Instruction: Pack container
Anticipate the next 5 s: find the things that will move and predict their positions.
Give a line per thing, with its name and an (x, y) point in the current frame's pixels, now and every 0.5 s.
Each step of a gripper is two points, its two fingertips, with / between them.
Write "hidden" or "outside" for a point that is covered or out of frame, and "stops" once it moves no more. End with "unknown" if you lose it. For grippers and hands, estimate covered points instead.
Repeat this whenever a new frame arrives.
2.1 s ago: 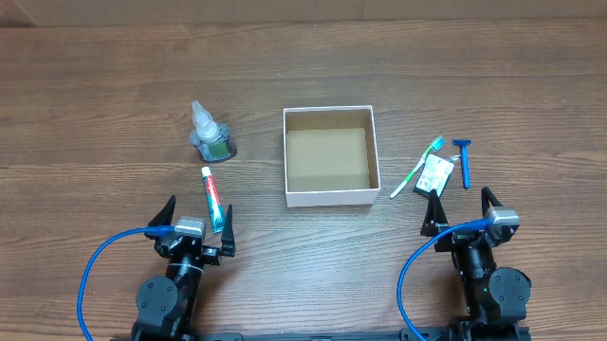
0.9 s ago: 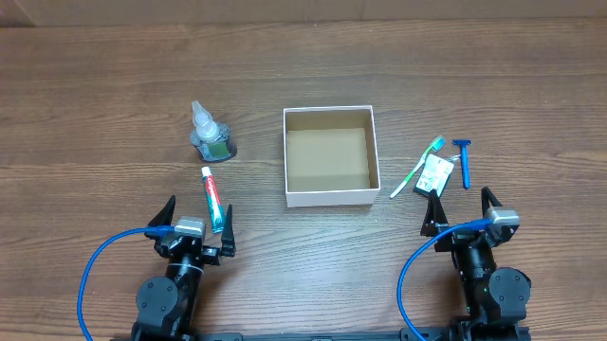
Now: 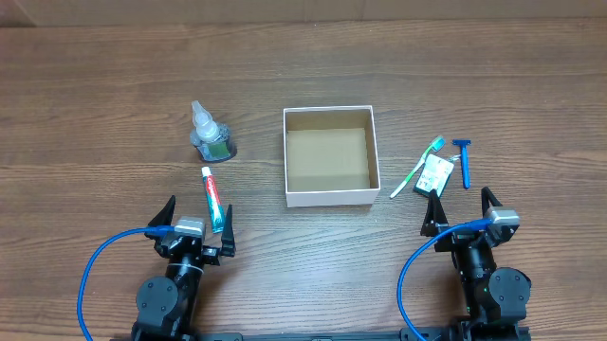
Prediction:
robot's right gripper: (434, 192)/(482, 190) (434, 192)/(482, 190) (433, 190)/(470, 192) (425, 193)/(455, 196) (428, 187)/(461, 204) (441, 149)/(488, 167) (423, 159)/(464, 178) (425, 156)/(464, 174) (423, 165)/(460, 182) (424, 173)/(453, 184) (428, 179)/(450, 187)

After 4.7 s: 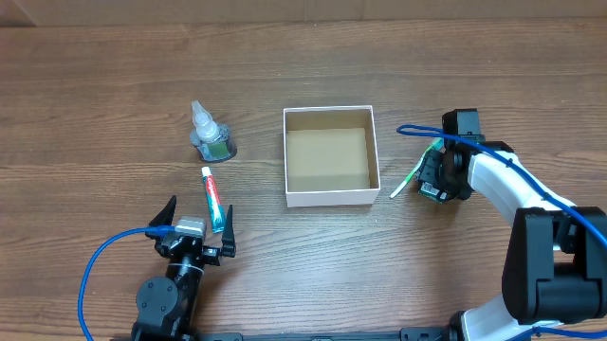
green and white soap packet: (438, 178) (441, 180) (445, 175) (452, 134) (356, 135) (334, 152) (325, 164) stops
robot's right gripper: (426, 176)/(451, 185) (427, 178)/(458, 190) (434, 185)/(453, 191) (441, 132)/(463, 138) (341, 134)/(364, 132) (319, 151)/(341, 148) (321, 167)/(342, 164) (319, 163)/(343, 160) (323, 168)/(351, 165) (374, 129)/(405, 135) (418, 139)/(443, 154)

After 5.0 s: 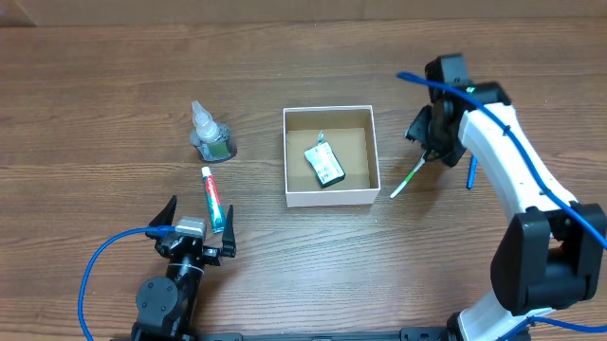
green toothbrush: (418, 166) (418, 166) (418, 166) (418, 166) (418, 167) (422, 170) (422, 170) (422, 170) (422, 170) (423, 172) (427, 176)
robot's right gripper: (418, 139)/(443, 154) (410, 159)/(429, 175) (410, 156)/(428, 173) (410, 164)/(428, 180) (416, 168)/(426, 177) (422, 170)/(428, 174) (418, 163)/(434, 174) (418, 163)/(433, 174) (417, 169)/(432, 180) (420, 174)/(426, 178) (425, 178)/(427, 179)

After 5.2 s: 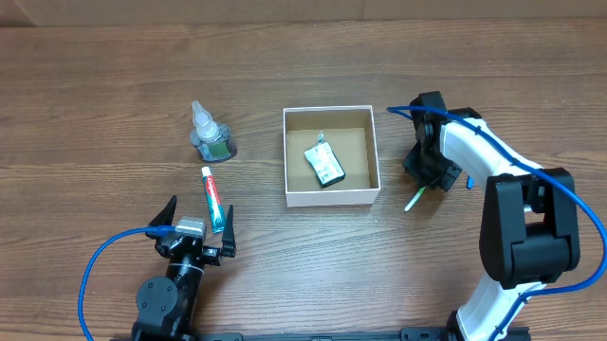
green toothbrush: (430, 177) (438, 143) (426, 107) (361, 126) (344, 152) stops
robot's right gripper: (429, 181)/(431, 182) (438, 143)/(440, 143) (421, 114)/(424, 115) (361, 129)/(365, 128) (357, 145)/(361, 145) (374, 145)/(379, 144) (476, 133)/(499, 144) (461, 148)/(501, 167) (454, 159)/(492, 175) (454, 158)/(488, 169) (466, 164)/(473, 166)

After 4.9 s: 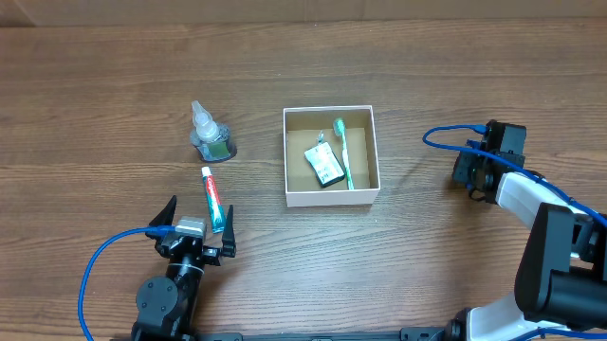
blue razor: (471, 163) (469, 164) (453, 135) (372, 142) (360, 145) (363, 152) stops
robot's left gripper: (177, 198)/(229, 207) (177, 198)/(229, 207) (177, 198)/(229, 207) (177, 198)/(229, 207) (177, 198)/(229, 207) (177, 198)/(229, 207) (177, 198)/(229, 207) (177, 198)/(229, 207) (177, 198)/(229, 207) (213, 201)/(250, 213) (134, 214)/(190, 208)
robot's right gripper: (466, 164)/(474, 166) (469, 168)/(470, 168) (447, 136)/(449, 136) (373, 148)/(374, 148) (362, 147)/(363, 147) (350, 141)/(369, 139) (396, 132)/(419, 131) (462, 147)/(515, 163) stops

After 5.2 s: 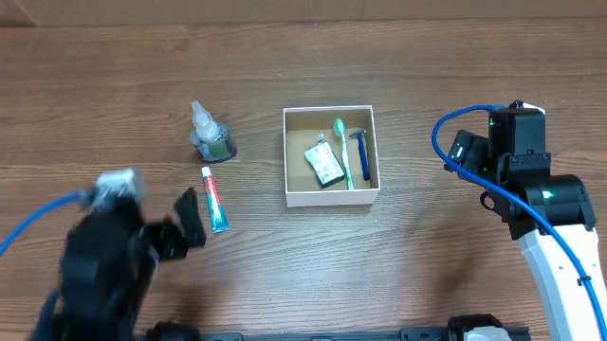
clear pump bottle with green label: (211, 136) (211, 136) (211, 136) (211, 136) (211, 136) (211, 136) (210, 136) (207, 134) (218, 130) (264, 123) (297, 116)
robot's left gripper: (132, 199)/(193, 188) (174, 146)/(228, 139) (175, 120)/(226, 111) (171, 121)/(219, 109) (180, 120)/(214, 110) (196, 118)/(214, 113) (195, 118)/(211, 113) (192, 118)/(206, 115) (205, 102)/(220, 100) (262, 85)/(278, 85) (301, 86)/(316, 87)

